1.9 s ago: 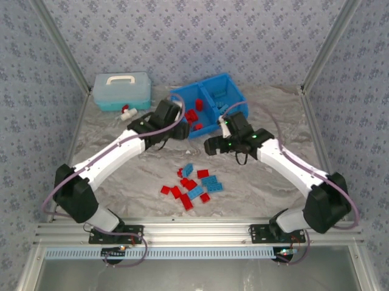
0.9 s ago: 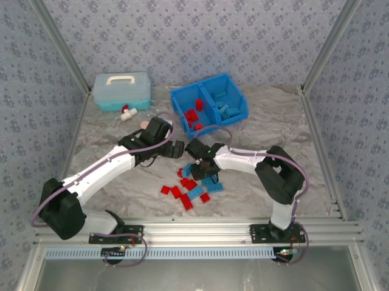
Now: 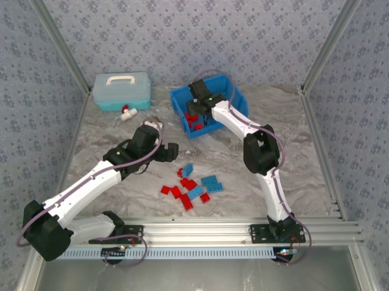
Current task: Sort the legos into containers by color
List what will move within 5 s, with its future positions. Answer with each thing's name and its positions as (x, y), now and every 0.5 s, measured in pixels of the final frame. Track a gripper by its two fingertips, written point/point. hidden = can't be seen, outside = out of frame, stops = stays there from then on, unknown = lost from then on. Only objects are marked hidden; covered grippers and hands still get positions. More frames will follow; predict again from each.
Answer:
blue lego brick: (187, 170) (187, 170) (187, 170) (187, 171) hidden hidden hidden hidden (212, 97) stops
robot's left gripper: (152, 145)/(174, 147) (161, 145)/(183, 149) (179, 162)/(193, 167) (181, 168)/(190, 171) (183, 170)/(189, 172) (207, 125)/(211, 126) (218, 90)/(222, 91) (217, 87)/(227, 88) (188, 109)/(201, 112) (180, 162)/(196, 165) (183, 174)/(188, 175)
robot's right gripper: (192, 108)/(202, 106) (196, 101)/(212, 98) (212, 119)/(235, 117) (214, 123)/(237, 121) (214, 122)/(237, 121) (226, 116)/(250, 117) (237, 122)/(261, 125) (239, 124)/(263, 128) (235, 127)/(258, 131) (230, 130)/(252, 133) (230, 129)/(252, 133)

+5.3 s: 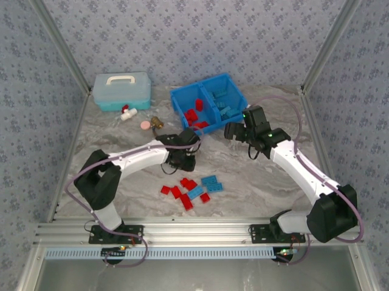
blue lego brick: (209, 180) (209, 180) (209, 180) (209, 180) (209, 180) hidden hidden hidden (222, 97) stops
robot's left gripper: (186, 166)/(190, 167) (194, 101)/(198, 101) (192, 100)/(201, 101) (179, 95)/(191, 96) (161, 130)/(182, 135) (163, 129)/(183, 134) (164, 131)/(185, 137) (160, 136)/(181, 141) (161, 146)/(182, 151) (176, 172)/(192, 179) (181, 177)/(189, 181)
robot's right gripper: (230, 129)/(252, 133) (231, 130)/(253, 134) (232, 138)/(255, 141) (210, 164)/(231, 162) (198, 181)/(216, 176) (203, 172)/(215, 169) (223, 98)/(235, 100) (218, 87)/(231, 90) (219, 81)/(237, 86) (222, 109)/(243, 112) (222, 114)/(244, 116)

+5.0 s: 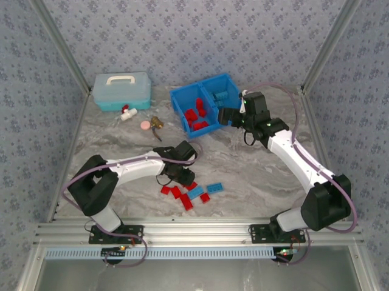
small red lego brick: hidden hidden hidden hidden (190, 101) hidden (182, 106) (182, 106) (182, 106) hidden (182, 106)
robot's left gripper: (181, 177)/(189, 181) (183, 178)/(187, 180) (188, 142)/(192, 144) (194, 94)/(198, 94) (187, 90)/(197, 91) (178, 112)/(189, 114) (154, 180)/(165, 182) (159, 188)/(171, 190) (161, 189)/(167, 190) (175, 126)/(181, 127) (192, 91)/(197, 91)
robot's right gripper: (222, 114)/(244, 116) (222, 114)/(244, 116) (222, 113)/(243, 115) (228, 113)/(251, 116) (232, 114)/(255, 117) (229, 114)/(251, 117) (219, 115)/(240, 118) (218, 115)/(239, 118) (218, 115)/(239, 118) (219, 113)/(240, 116) (224, 115)/(245, 118)

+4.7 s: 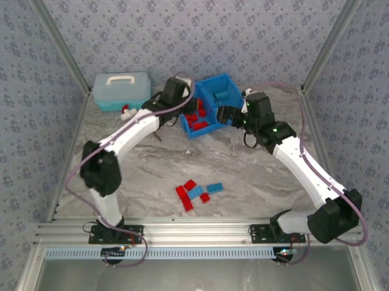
blue lego brick: (215, 188) (215, 188) (215, 188) (215, 188) (215, 188) hidden hidden hidden (224, 99) stops
robot's left gripper: (188, 103)/(194, 103) (186, 95)/(194, 96) (185, 91)/(195, 93) (159, 136)/(178, 140) (154, 143)/(175, 148) (155, 144)/(176, 148) (161, 143)/(181, 149) (170, 148)/(189, 157) (167, 149)/(186, 160) (161, 161)/(181, 163) (172, 181)/(186, 178)
robot's right gripper: (221, 112)/(243, 115) (225, 118)/(246, 122) (223, 119)/(244, 123) (207, 171)/(228, 165) (206, 191)/(225, 185) (208, 187)/(220, 184) (223, 129)/(236, 130) (225, 91)/(236, 94) (224, 88)/(237, 98) (221, 92)/(238, 102) (229, 102)/(251, 108)

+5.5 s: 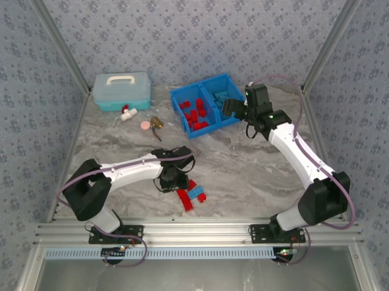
red rectangular lego brick: (181, 192) (176, 193) hidden (190, 98) (189, 107) hidden hidden hidden (189, 110) stops
long red lego brick: (187, 203) (187, 203) (187, 203) (187, 203) (187, 203) (187, 203) (186, 204) (186, 206) (186, 208) (184, 208) (185, 175)
robot's left gripper: (173, 190)/(184, 188) (170, 196)/(178, 195) (178, 142)/(185, 141) (184, 94)/(190, 93) (182, 93)/(191, 91) (182, 98)/(193, 97) (177, 179)/(188, 181) (170, 204)/(191, 208) (177, 205)/(193, 207) (180, 204)/(188, 205) (180, 190)/(187, 191)
robot's right gripper: (228, 106)/(250, 110) (228, 106)/(249, 111) (226, 109)/(248, 112) (227, 119)/(249, 121) (229, 121)/(251, 123) (227, 122)/(249, 124) (223, 121)/(244, 124) (221, 119)/(243, 121) stops

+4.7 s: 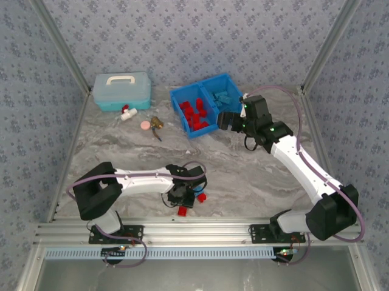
long red lego brick: (183, 209) (186, 153) (191, 91) (193, 99) stops
blue lego brick: (195, 192) (195, 192) (195, 192) (195, 192) (195, 192) (195, 192) hidden hidden hidden hidden (230, 103)
robot's left gripper: (180, 204)/(187, 205) (183, 150)/(190, 150) (186, 86)/(192, 85) (185, 90)/(194, 88) (161, 84)/(183, 81) (136, 132)/(159, 133) (138, 137)/(161, 138) (142, 136)/(165, 138) (164, 142)/(183, 150) (168, 149)/(186, 158) (170, 149)/(187, 159)
robot's right gripper: (222, 118)/(243, 121) (222, 117)/(244, 121) (226, 121)/(248, 125) (227, 124)/(249, 128) (198, 159)/(218, 153) (187, 198)/(205, 186) (191, 195)/(202, 188) (204, 152)/(218, 149) (227, 91)/(239, 95) (226, 94)/(236, 102) (224, 89)/(239, 101)

